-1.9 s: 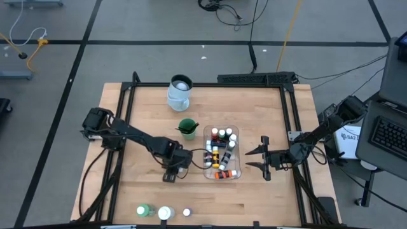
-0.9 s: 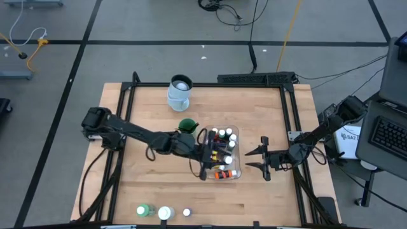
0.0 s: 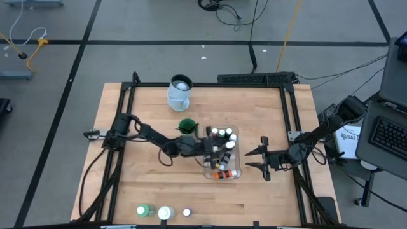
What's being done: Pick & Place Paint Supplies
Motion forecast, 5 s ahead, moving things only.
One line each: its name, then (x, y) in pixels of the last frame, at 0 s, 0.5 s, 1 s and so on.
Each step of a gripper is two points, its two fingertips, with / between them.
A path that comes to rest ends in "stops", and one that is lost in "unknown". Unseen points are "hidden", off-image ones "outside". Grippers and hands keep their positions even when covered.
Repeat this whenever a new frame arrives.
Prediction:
robot's left gripper: (232, 143)/(233, 149) (227, 141)/(228, 147) (229, 140)/(230, 148) (229, 138)/(231, 145) (226, 145)/(226, 148) (189, 174)/(188, 175) (190, 204)/(184, 216) (192, 208)/(186, 221) (192, 210)/(187, 219) (192, 210)/(189, 215) (216, 161)/(215, 166)

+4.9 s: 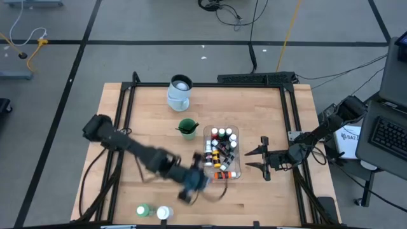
robot's left gripper: (208, 184)/(206, 189) (216, 134)/(216, 138) (215, 134)/(215, 138) (214, 136)/(214, 140) (209, 129)/(210, 139) (196, 139)/(197, 144) (172, 177)/(171, 179) (167, 201)/(166, 203) (167, 204)/(163, 218) (171, 202)/(165, 219) (169, 200)/(162, 218)

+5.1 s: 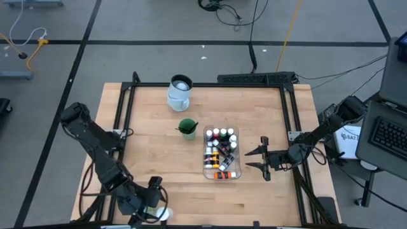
large white paint bottle: (165, 213) (164, 213) (164, 213) (174, 210) (190, 195) (205, 172) (212, 165) (213, 167) (212, 167) stops
robot's left gripper: (167, 203)/(160, 220) (167, 209)/(161, 225) (167, 210)/(162, 221) (170, 212)/(168, 217) (201, 175)/(200, 181) (213, 148)/(213, 153) (215, 157)/(215, 161) (218, 159)/(217, 163) (215, 168)/(213, 173) (209, 164)/(208, 168) (211, 160)/(205, 175)

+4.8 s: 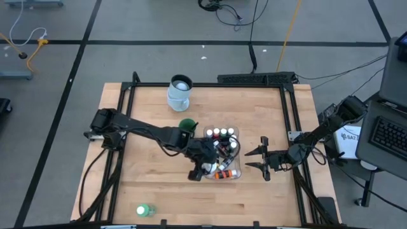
large green paint bottle: (146, 211) (146, 211) (146, 211) (146, 211) (147, 211) (149, 211) (148, 214) (147, 214) (151, 213) (155, 212) (160, 211)
robot's left gripper: (210, 162)/(207, 174) (206, 150)/(202, 168) (166, 176)/(165, 180) (143, 202)/(142, 206) (148, 198)/(145, 214) (152, 195)/(149, 213) (153, 199)/(148, 217) (145, 206)/(137, 225) (148, 204)/(141, 222) (150, 203)/(145, 217) (159, 211)/(157, 216)

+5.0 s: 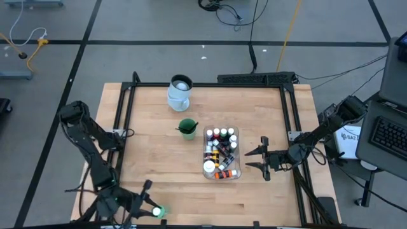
small dark paint bottle with white cap: (221, 148) (221, 148) (221, 148) hidden hidden hidden hidden hidden hidden hidden (214, 144)
large green paint bottle: (160, 211) (193, 185) (227, 160) (232, 162) (233, 162) (232, 161) (226, 160) stops
robot's left gripper: (159, 211)/(157, 216) (194, 186)/(192, 192) (229, 152)/(227, 157) (239, 153)/(238, 157) (237, 155)/(236, 159) (234, 154)/(233, 158) (230, 153)/(229, 157) (230, 156)/(229, 160) (229, 159)/(228, 167) (229, 150)/(226, 165) (169, 128)/(171, 135)

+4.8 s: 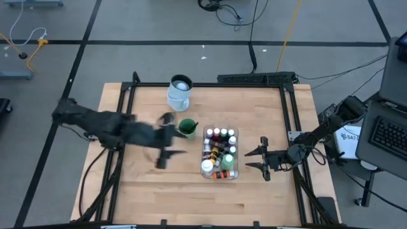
robot's left gripper: (194, 138)/(192, 152) (171, 150)/(171, 151) (165, 131)/(165, 132) (167, 138)/(167, 138) stops
robot's right gripper: (245, 164)/(245, 156) (250, 163)/(249, 158) (248, 142)/(248, 142) (250, 137)/(250, 137) stops

